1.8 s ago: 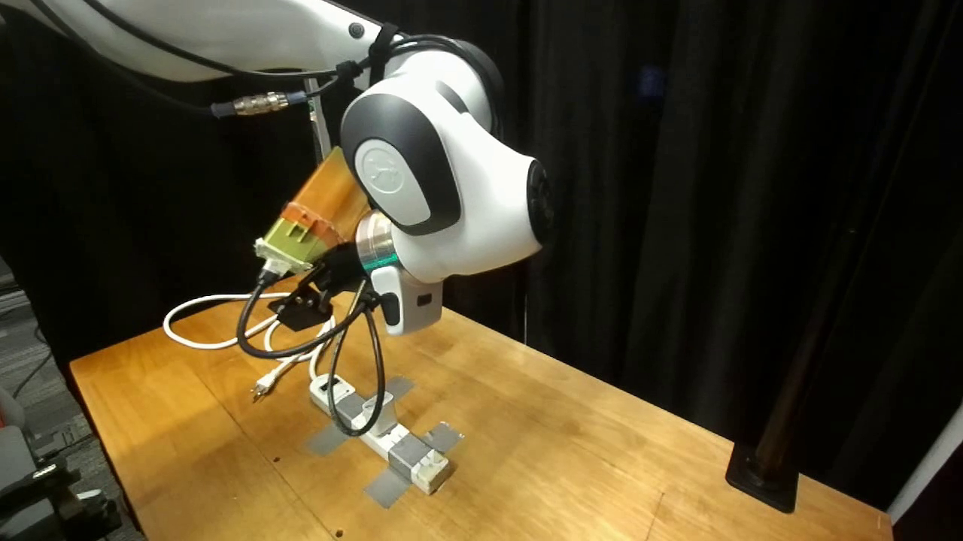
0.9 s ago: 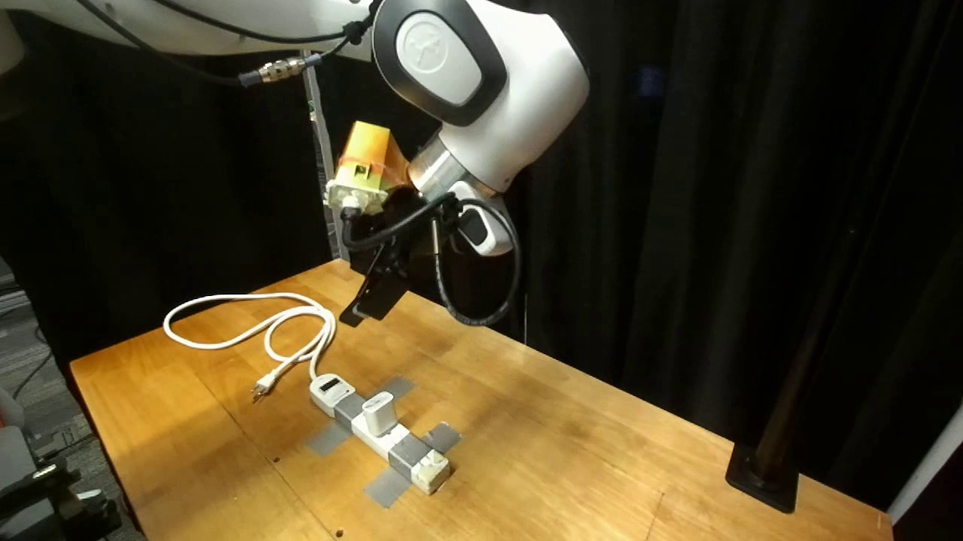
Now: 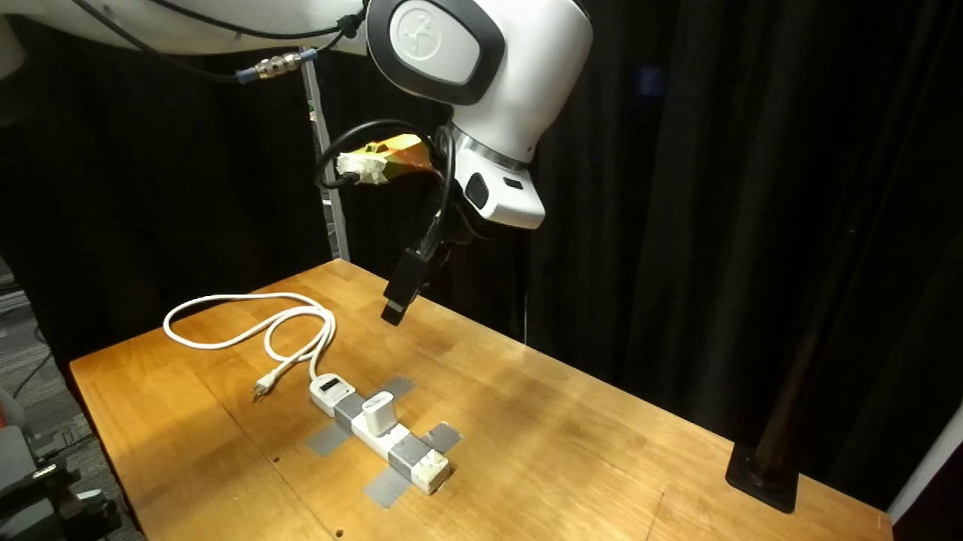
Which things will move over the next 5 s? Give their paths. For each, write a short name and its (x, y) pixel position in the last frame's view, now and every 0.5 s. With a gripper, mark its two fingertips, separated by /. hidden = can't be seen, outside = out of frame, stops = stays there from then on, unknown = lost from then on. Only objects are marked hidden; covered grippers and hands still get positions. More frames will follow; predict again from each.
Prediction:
gripper: (388, 321)/(417, 288) (438, 325)/(466, 283) (451, 347)/(475, 307) (376, 352)/(386, 343) (353, 347)/(356, 344) (372, 336)/(374, 333) (400, 382)/(401, 377) (376, 394)/(378, 389) (365, 385)/(367, 380) (376, 387)/(377, 382) (375, 406)/(376, 401)

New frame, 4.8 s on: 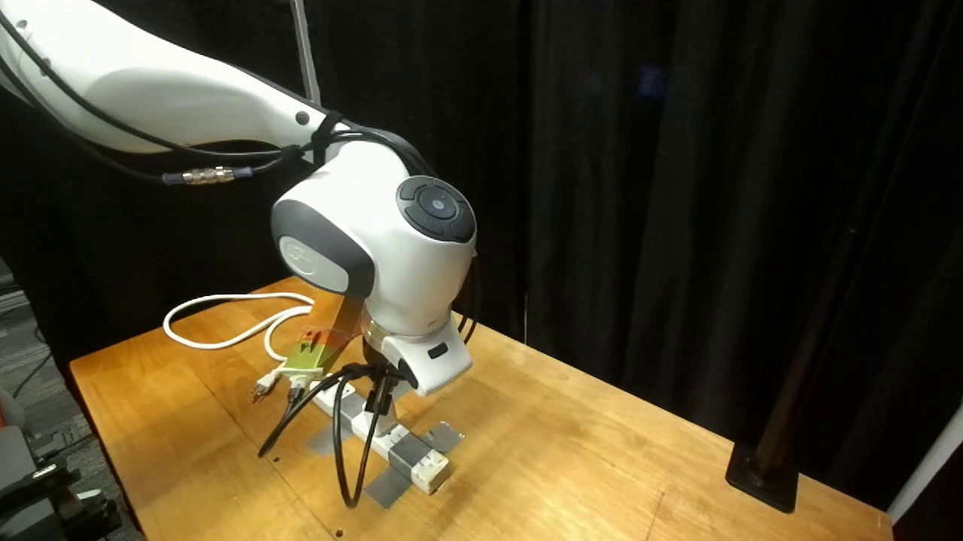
gripper: (376, 399)/(378, 394) (371, 412)/(373, 407) (379, 424)/(380, 419) (381, 424)/(382, 419) (401, 373)/(401, 369) (420, 365)/(420, 359) (401, 430)/(401, 425) (337, 438)/(337, 433) (324, 397)/(323, 393) (367, 375)/(366, 371) (388, 393)/(386, 388)

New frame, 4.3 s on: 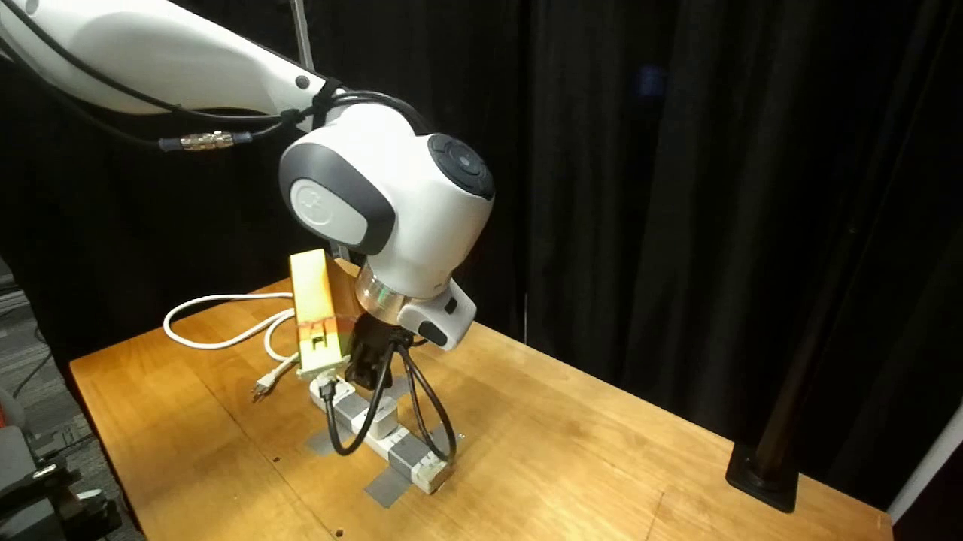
gripper: (348, 382)/(347, 377) (385, 381)/(384, 376) (383, 410)/(381, 405) (365, 418)/(363, 413) (368, 405)/(366, 401) (370, 402)/(369, 397) (367, 402)/(366, 397) (367, 402)/(366, 397) (367, 417)/(362, 396) (370, 417)/(364, 395) (395, 375)/(389, 366)

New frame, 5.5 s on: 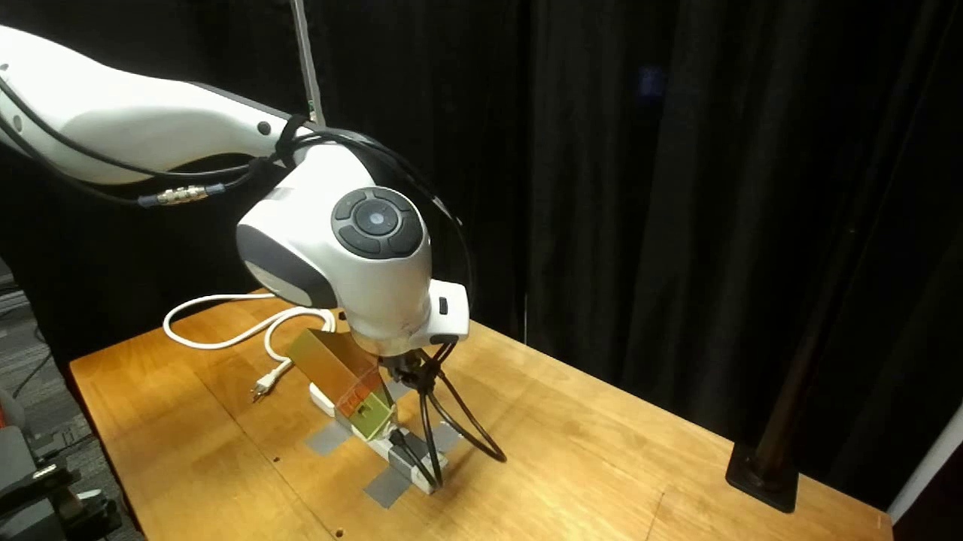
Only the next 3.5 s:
gripper: (396, 380)/(392, 376) (388, 388)/(383, 384) (388, 400)/(384, 396) (392, 409)/(388, 404) (391, 410)/(388, 406) (389, 411)/(387, 407) (383, 444)/(369, 414) (401, 420)/(374, 375)

